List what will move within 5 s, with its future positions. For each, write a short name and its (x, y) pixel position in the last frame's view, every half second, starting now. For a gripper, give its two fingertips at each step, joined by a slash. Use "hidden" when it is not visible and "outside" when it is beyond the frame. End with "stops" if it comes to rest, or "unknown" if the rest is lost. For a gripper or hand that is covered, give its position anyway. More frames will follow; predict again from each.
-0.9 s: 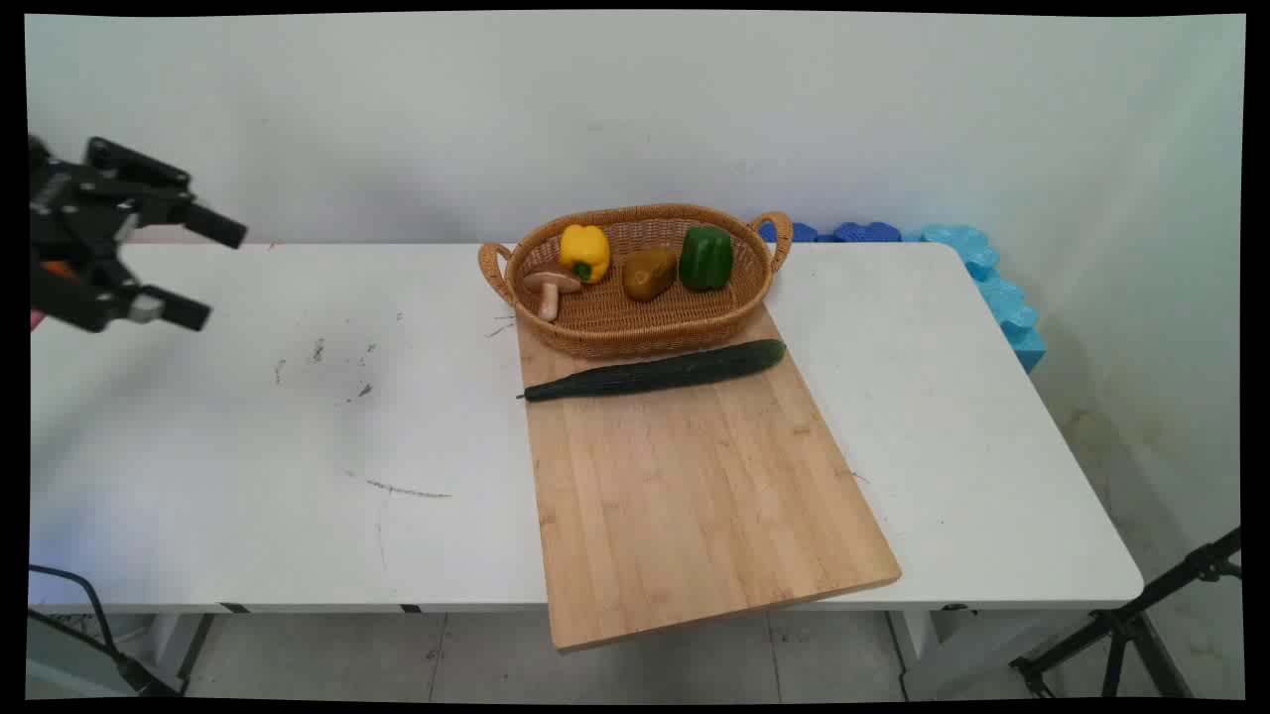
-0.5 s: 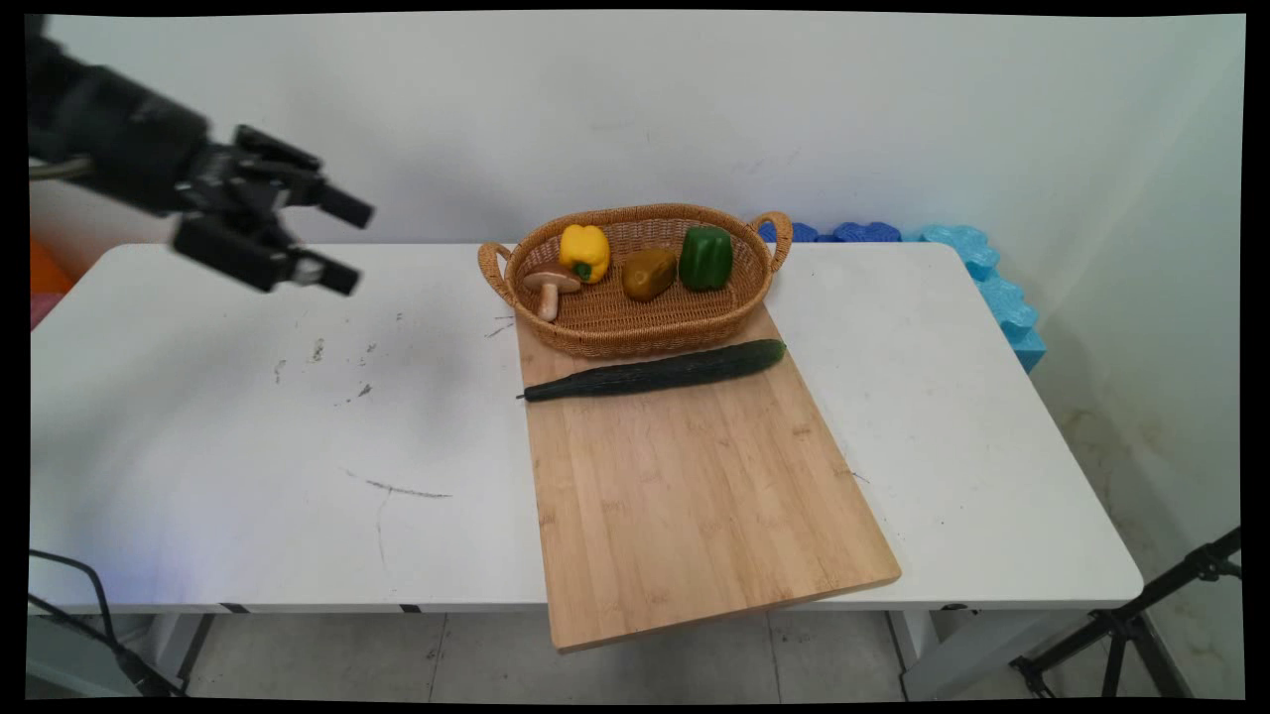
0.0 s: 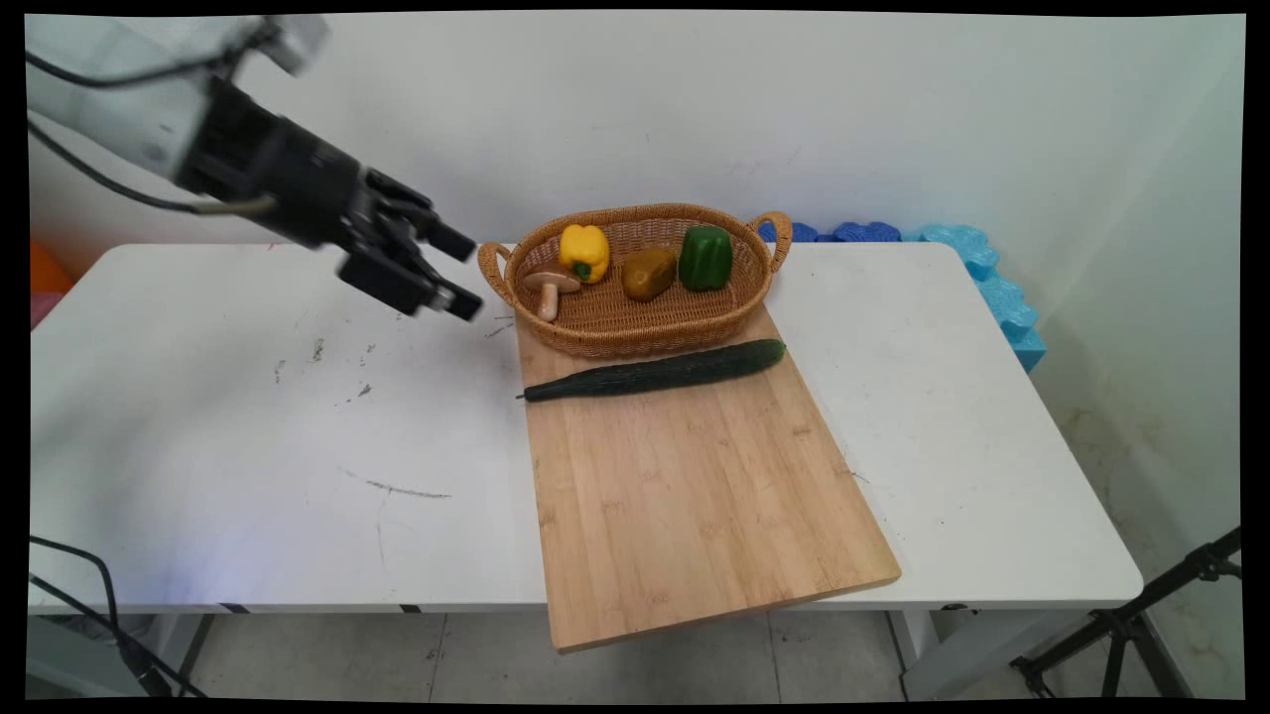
long green cucumber: (659, 373) (659, 373) (659, 373) (659, 373) (659, 373) (659, 373) (657, 374) (662, 380) (670, 386) (681, 366) (685, 323)
black robot gripper: (472, 252)/(476, 309) (522, 315)/(539, 369) (538, 342)/(559, 393) (550, 354)/(571, 402) (558, 358)/(581, 406) (566, 364)/(588, 407) (576, 380)/(586, 402) (581, 385)/(586, 403) (583, 386)/(587, 405) (586, 364)/(589, 383) (583, 319)/(585, 339)

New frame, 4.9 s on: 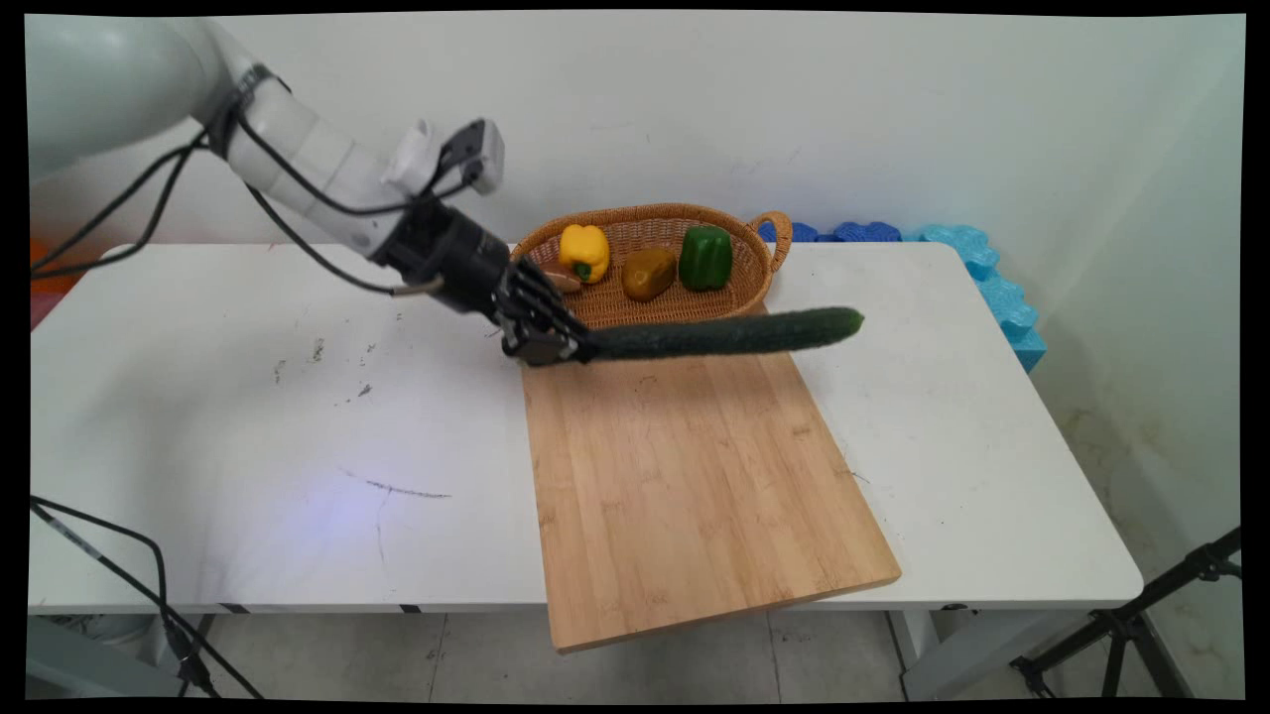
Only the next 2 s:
long green cucumber: (690, 339) (671, 278) (644, 255) stops
black robot gripper: (589, 335)/(591, 355) (566, 274)/(567, 294) (552, 251)/(552, 268) (553, 252)/(554, 269) (561, 261)/(564, 279)

